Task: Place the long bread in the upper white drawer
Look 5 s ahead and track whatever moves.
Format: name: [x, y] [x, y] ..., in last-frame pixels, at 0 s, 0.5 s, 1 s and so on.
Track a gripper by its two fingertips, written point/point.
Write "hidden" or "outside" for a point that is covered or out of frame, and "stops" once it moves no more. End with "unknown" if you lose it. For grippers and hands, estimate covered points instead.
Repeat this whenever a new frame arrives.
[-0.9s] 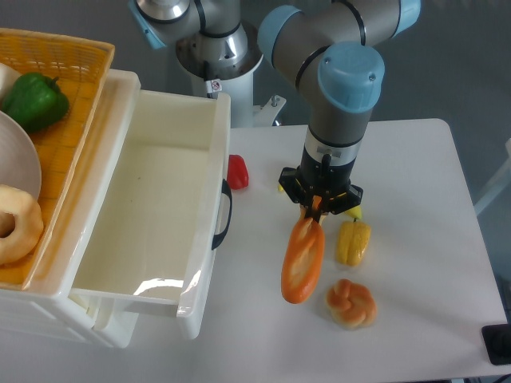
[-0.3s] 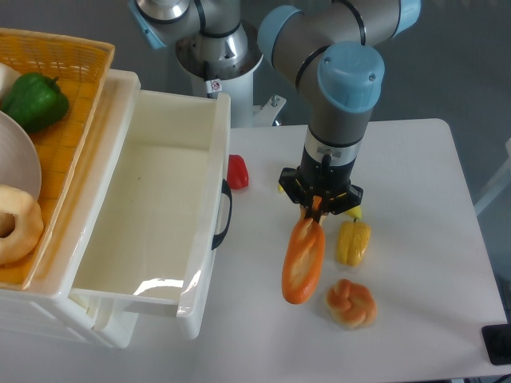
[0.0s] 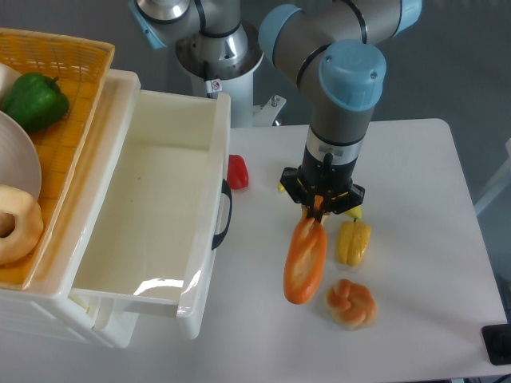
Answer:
long bread loaf: [307, 250] [312, 250] [318, 251] [303, 232] [276, 187] [245, 160] [216, 162] [192, 176] [169, 190] [172, 211] [183, 226]
gripper: [309, 228]/[309, 228] [312, 227]/[312, 227] [316, 228]/[316, 228] [297, 213]/[297, 213] [274, 171]/[274, 171] [239, 145]/[239, 145] [200, 149]/[200, 149] [177, 173]/[177, 173] [169, 183]/[151, 180] [177, 185]/[137, 177] [184, 184]/[130, 172]

